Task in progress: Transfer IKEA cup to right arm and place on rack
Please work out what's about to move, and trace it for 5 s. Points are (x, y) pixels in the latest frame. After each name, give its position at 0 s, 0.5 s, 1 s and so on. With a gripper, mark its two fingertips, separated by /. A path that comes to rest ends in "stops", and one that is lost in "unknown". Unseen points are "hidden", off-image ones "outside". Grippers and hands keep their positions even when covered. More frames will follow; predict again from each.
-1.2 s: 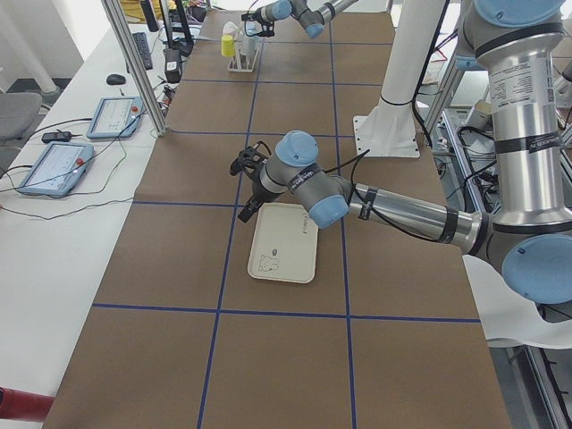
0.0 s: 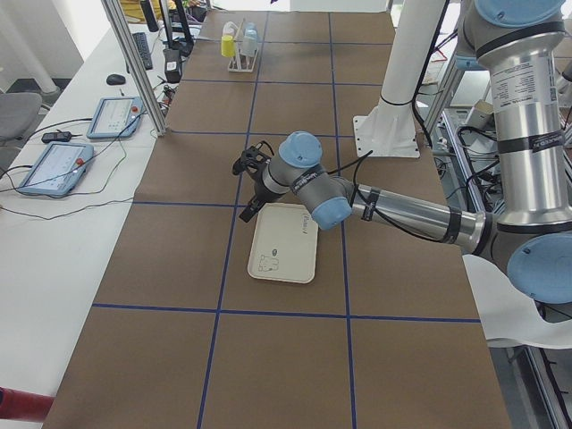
robot's left gripper: (244, 217)/(262, 197) (249, 227)/(267, 207) (253, 275)/(267, 249) (265, 334)/(276, 302) (287, 347)/(292, 313) (291, 325)/(297, 293) (282, 313)/(290, 281) (276, 303)/(285, 272) (276, 303)/(285, 272) (277, 305)/(286, 274) (282, 310)/(289, 279)
robot's right gripper: (270, 4)/outside (285, 7)/outside (293, 10)/(295, 2) stops

